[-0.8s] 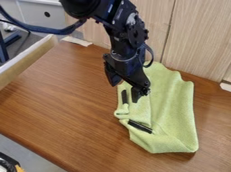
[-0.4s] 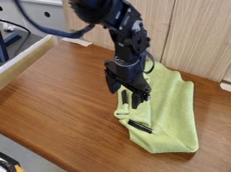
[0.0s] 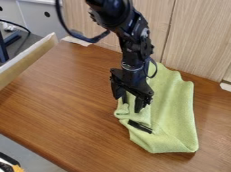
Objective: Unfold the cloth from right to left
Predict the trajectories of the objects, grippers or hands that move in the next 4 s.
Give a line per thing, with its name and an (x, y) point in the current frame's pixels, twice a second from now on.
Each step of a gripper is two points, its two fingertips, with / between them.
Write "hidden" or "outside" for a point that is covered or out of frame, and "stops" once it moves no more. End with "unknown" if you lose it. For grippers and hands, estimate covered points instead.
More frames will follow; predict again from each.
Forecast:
light green cloth: (159, 110) (158, 110) (158, 110) (154, 107) (141, 103) (124, 100) (120, 99) (119, 100) (118, 100)
black robot gripper: (117, 99)/(137, 112) (119, 104)/(130, 112) (121, 108)/(125, 112) (112, 99)/(116, 103) (90, 88)/(95, 92) (66, 98)/(71, 102) (62, 105)/(66, 108) (53, 102)/(68, 108) (48, 100)/(68, 108)

